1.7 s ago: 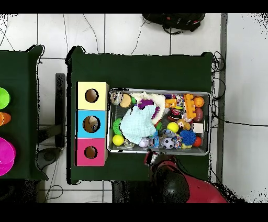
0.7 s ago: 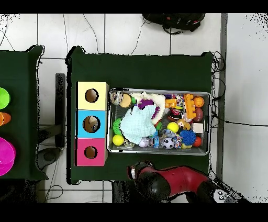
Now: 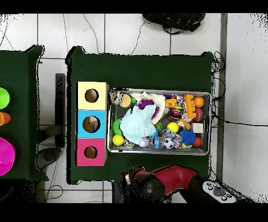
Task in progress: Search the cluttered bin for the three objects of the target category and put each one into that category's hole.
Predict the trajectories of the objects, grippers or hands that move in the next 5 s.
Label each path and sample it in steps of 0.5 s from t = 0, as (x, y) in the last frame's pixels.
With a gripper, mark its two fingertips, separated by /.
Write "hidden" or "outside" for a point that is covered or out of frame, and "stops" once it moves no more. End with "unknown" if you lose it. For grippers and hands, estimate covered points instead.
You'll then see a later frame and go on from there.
gripper: (126, 171)/(133, 168) (131, 172)/(138, 169) (143, 172)/(151, 170) (151, 174)/(159, 173) (153, 172)/(161, 172) (156, 166)/(164, 167) (157, 157)/(165, 158) (158, 158)/(165, 158) (159, 160)/(167, 161) (161, 164)/(169, 165) (160, 157)/(168, 159)

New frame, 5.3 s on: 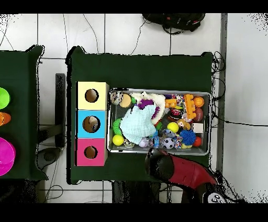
light blue cloth: (138, 124) (138, 124) (138, 124) (138, 124) (138, 124) (138, 124) (138, 124) (137, 124) (135, 124) (132, 123) (132, 124)
crushed clear plastic bottle: (170, 134) (170, 134) (170, 134) (171, 131) (170, 129) (170, 129) (169, 130) (171, 130) (172, 128) stops
gripper: (158, 152)/(166, 154) (157, 139)/(165, 141) (157, 134)/(165, 136) (165, 129)/(172, 131) (165, 130)/(173, 132) (164, 132)/(172, 134) (161, 136)/(169, 138) (162, 128)/(170, 130) (152, 126)/(159, 126) (145, 123)/(152, 121) (144, 123)/(151, 120)

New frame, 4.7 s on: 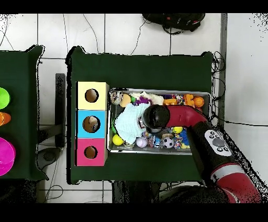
gripper: (143, 123)/(151, 121) (146, 123)/(154, 120) (149, 121)/(158, 118) (153, 122)/(162, 119) (156, 125)/(164, 122) (159, 124)/(167, 122) (162, 117)/(170, 115) (163, 107)/(171, 104) (162, 101)/(170, 99) (172, 112)/(180, 110) (193, 133)/(202, 132)

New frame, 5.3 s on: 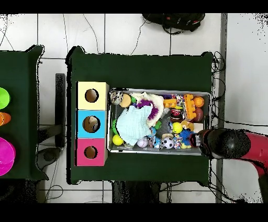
gripper: (193, 138)/(202, 137) (176, 138)/(185, 136) (169, 138)/(177, 136) (167, 141)/(174, 138) (166, 142)/(173, 140) (167, 141)/(175, 139) (169, 134)/(177, 131) (167, 121)/(174, 118) (166, 114)/(174, 111) (172, 115)/(180, 112) (179, 117)/(187, 115)

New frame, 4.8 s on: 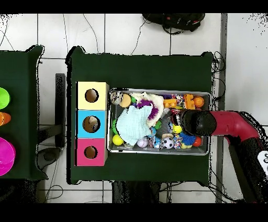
crushed clear plastic bottle: (172, 127) (172, 127) (172, 127) (171, 127) (171, 127) (166, 126) (165, 125) stops
gripper: (177, 116)/(185, 114) (178, 118)/(186, 116) (175, 124)/(183, 121) (175, 126)/(183, 124) (174, 128)/(181, 126) (169, 128)/(177, 126) (172, 130)/(180, 128) (174, 132)/(182, 129) (167, 132)/(175, 129) (162, 130)/(170, 128) (163, 131)/(171, 130)

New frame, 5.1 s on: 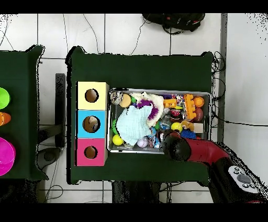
crushed clear plastic bottle: (165, 124) (165, 124) (164, 121) (164, 121) (164, 122) (165, 121) (165, 121) (166, 123) (163, 135) stops
gripper: (163, 131)/(171, 130) (164, 133)/(171, 132) (161, 128)/(169, 127) (159, 127)/(167, 126) (159, 127)/(167, 126) (161, 127)/(166, 127) (161, 127)/(167, 127) (162, 128)/(167, 128) (162, 139)/(162, 139) (163, 140)/(163, 140) (165, 138)/(165, 138)

